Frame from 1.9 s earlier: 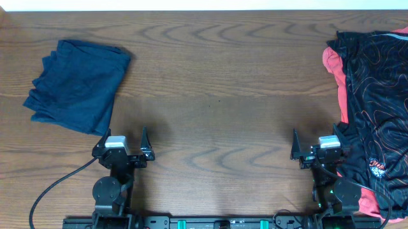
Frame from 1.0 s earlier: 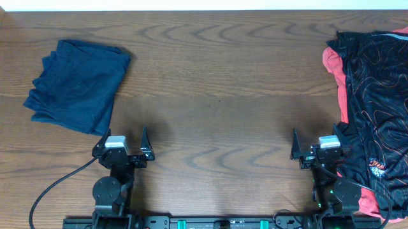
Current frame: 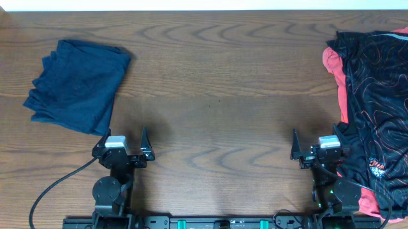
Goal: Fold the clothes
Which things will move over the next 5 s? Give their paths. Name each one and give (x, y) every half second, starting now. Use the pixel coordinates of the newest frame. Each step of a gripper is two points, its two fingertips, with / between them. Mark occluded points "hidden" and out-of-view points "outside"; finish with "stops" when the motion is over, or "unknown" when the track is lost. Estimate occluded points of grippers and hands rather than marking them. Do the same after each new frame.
black patterned jersey: (381, 118) (381, 118) (381, 117) (380, 116) (379, 115) (378, 114) (373, 111) (367, 107) (354, 106) (313, 112) (290, 114)
robot's left gripper: (112, 128)/(145, 127) (112, 128)/(145, 127) (112, 133)/(145, 130) (114, 133)/(148, 128) (114, 133)/(148, 129) (114, 133)/(148, 129) (114, 133)/(148, 129) (114, 133)/(148, 129) (114, 133)/(148, 129) (114, 133)/(148, 129) (122, 129)/(154, 127)
robot's right gripper: (294, 129)/(330, 124) (295, 128)/(331, 124) (302, 126)/(338, 127) (310, 114)/(345, 121) (357, 149)/(384, 166) (367, 152)/(389, 171) (375, 157)/(377, 159) (353, 129)/(353, 129) (259, 114)/(259, 114) (199, 90)/(199, 90) (231, 108)/(247, 105)

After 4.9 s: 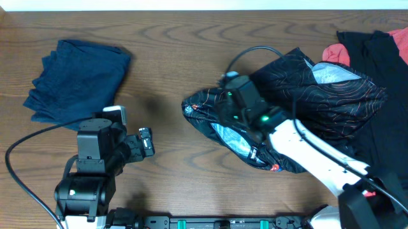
black patterned jersey: (290, 114) (290, 114) (290, 114) (281, 109) (258, 102) (236, 99) (236, 99) (236, 99) (232, 105) (229, 109) (227, 111)
robot's left gripper: (118, 132)/(151, 129) (146, 121)/(174, 119) (187, 120)/(209, 120) (198, 111)/(199, 111) (147, 74)/(168, 66) (169, 137)/(187, 131) (198, 137)/(212, 132) (202, 137)/(216, 134) (205, 145)/(205, 145) (157, 164)/(171, 160) (163, 159)/(181, 154)
robot's right gripper: (215, 107)/(230, 102) (292, 119)/(311, 122) (314, 129)/(334, 135) (314, 129)/(334, 136) (314, 128)/(335, 135) (315, 127)/(336, 135) (315, 128)/(336, 135) (315, 128)/(336, 136) (315, 129)/(336, 136) (313, 134)/(335, 141) (312, 134)/(334, 141)

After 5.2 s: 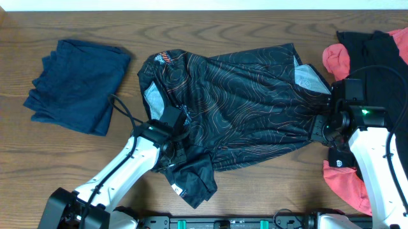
black patterned jersey: (226, 111) (223, 112) (221, 113) (221, 113) (221, 112) (220, 108) (221, 101) (229, 97) (242, 105) (289, 126) (303, 137)
robot's left gripper: (168, 162)/(181, 158) (167, 162)/(168, 162) (150, 152)/(150, 152) (150, 153)/(151, 153) (150, 153)/(151, 153) (150, 153)/(151, 153) (147, 128)/(148, 127) (116, 80)/(117, 80) (72, 74)/(73, 74) (110, 50)/(111, 50) (182, 87)/(184, 87)
robot's right gripper: (312, 134)/(334, 141) (310, 134)/(332, 141) (305, 133)/(322, 141) (320, 132)/(336, 141) (314, 136)/(326, 143) (319, 141)/(319, 141) (360, 91)/(360, 91) (407, 74)/(407, 74) outside outside (401, 57)/(401, 57)

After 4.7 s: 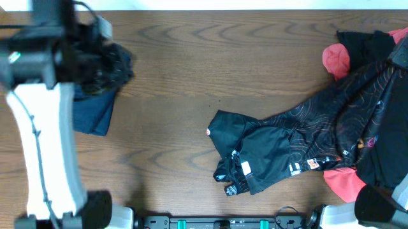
black patterned jersey: (307, 135) (301, 138) (295, 141) (293, 141) (293, 141) (293, 141) (293, 141) (289, 140) (279, 138) (272, 139) (271, 139)
robot's left gripper: (137, 74)/(138, 74) (201, 106)/(211, 107) (229, 137)/(245, 142) (238, 144)/(254, 147) (241, 151)/(256, 154) (249, 153)/(259, 156) (246, 151)/(255, 154) (244, 153)/(244, 153) (200, 132)/(201, 132) (180, 130)/(180, 130) (180, 129)/(180, 129)
robot's right gripper: (401, 53)/(401, 53) (401, 58)/(401, 58) (400, 58)/(402, 59) (399, 59)/(402, 60) (399, 59)/(402, 60) (399, 59)/(402, 60) (399, 60)/(401, 61) (399, 60)/(401, 61) (386, 79)/(387, 80) (350, 96)/(356, 99) (321, 103)/(330, 107)

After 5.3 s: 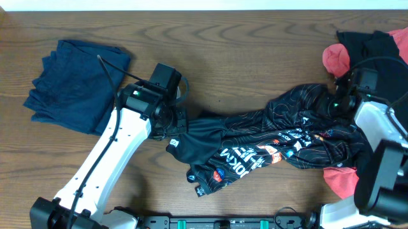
black patterned jersey: (271, 139) (271, 139) (245, 111) (247, 112) (246, 117) (245, 121) (242, 123) (247, 125) stops
robot's left gripper: (180, 129)/(180, 129) (180, 128)/(181, 128) (143, 54)/(144, 54) (149, 102)/(149, 102) (144, 115)/(144, 115) (146, 87)/(146, 87) (156, 119)/(157, 119) (157, 125)/(158, 124) stops
robot's right gripper: (314, 107)/(323, 111) (316, 111)/(316, 111) (370, 38)/(370, 38) (367, 83)/(367, 83) (358, 116)/(358, 116) (345, 72)/(345, 72) (336, 138)/(339, 140) (335, 139)/(342, 142) (332, 146)/(342, 151) (329, 151)/(338, 157) (329, 156)/(334, 159)

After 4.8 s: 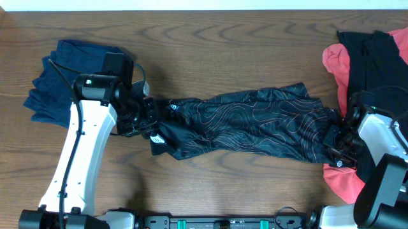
black patterned jersey: (247, 125) (247, 125) (246, 121) (242, 108) (243, 102) (238, 67) (188, 13) (212, 58) (235, 98) (233, 103) (233, 104)
robot's left gripper: (157, 125)/(158, 124) (157, 125)/(158, 124) (155, 109)/(155, 109) (101, 64)/(102, 64) (93, 65)/(94, 64) outside outside (149, 85)/(149, 85) (151, 152)/(152, 152) (142, 149)/(142, 149) (142, 148)/(143, 148)
robot's right gripper: (329, 151)/(338, 156) (330, 159)/(330, 159) (341, 100)/(341, 100) outside outside outside outside (367, 80)/(367, 80) (340, 139)/(340, 139) (339, 146)/(339, 146) (333, 142)/(344, 148)

